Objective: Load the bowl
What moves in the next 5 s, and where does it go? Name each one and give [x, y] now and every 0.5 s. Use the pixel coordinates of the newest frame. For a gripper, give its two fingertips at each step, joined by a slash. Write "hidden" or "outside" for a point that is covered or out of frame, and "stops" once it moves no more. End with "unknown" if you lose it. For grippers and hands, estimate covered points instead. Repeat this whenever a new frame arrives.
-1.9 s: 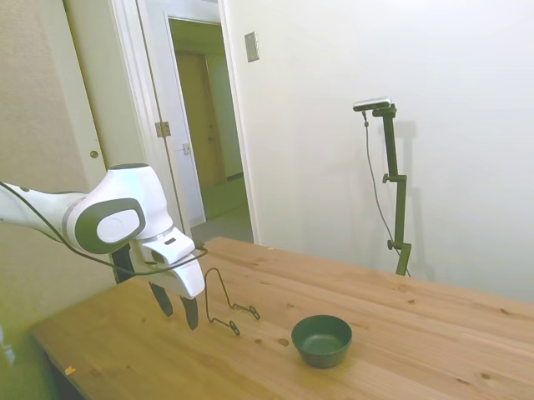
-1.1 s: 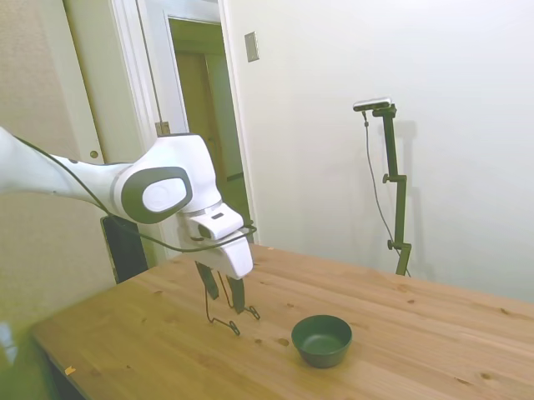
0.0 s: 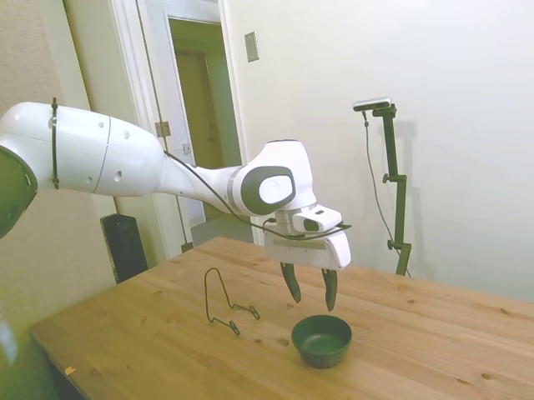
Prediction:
dark green bowl: [321, 341] [321, 341] [321, 341] [321, 341] [321, 341] [321, 341] [312, 329] [287, 300] [259, 280] [244, 277] [239, 288]
gripper: [331, 307]/[300, 299] [315, 306]/[287, 299] [319, 323]/[292, 315] [316, 331]/[289, 324] [315, 328]/[289, 321] [309, 325]/[293, 321] [302, 322]/[297, 321] [282, 295]/[282, 295] [240, 260]/[240, 260] [236, 252]/[236, 252] [233, 264]/[233, 264]

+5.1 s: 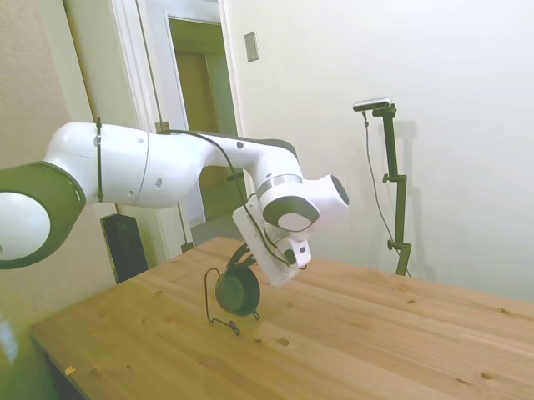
dark green bowl: [238, 291] [230, 293] [235, 280] [231, 283] [226, 292] [228, 294] [229, 292] [234, 289] [231, 291] stops
gripper: [230, 268]/[230, 268] [219, 271]/[219, 271] [226, 257]/[226, 257] [222, 261]/[222, 261] [217, 270]/[217, 270] [220, 273]/[220, 273] [221, 272]/[221, 272] [227, 271]/[227, 271] [224, 268]/[224, 268] [218, 275]/[218, 275] [221, 273]/[221, 273]

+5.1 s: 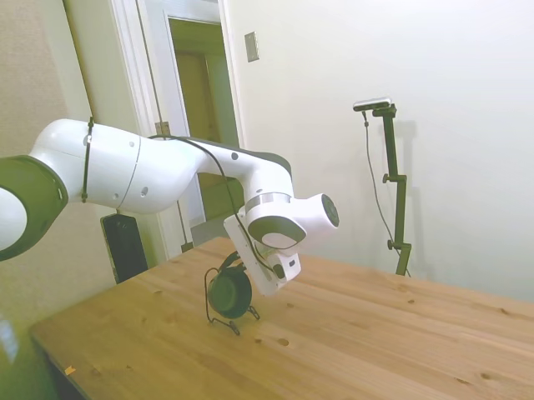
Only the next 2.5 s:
gripper: [222, 272]/[222, 272] [220, 277]/[220, 277] [220, 278]/[220, 278] [221, 281]/[219, 278] [223, 287]/[215, 270] [227, 287]/[213, 260]

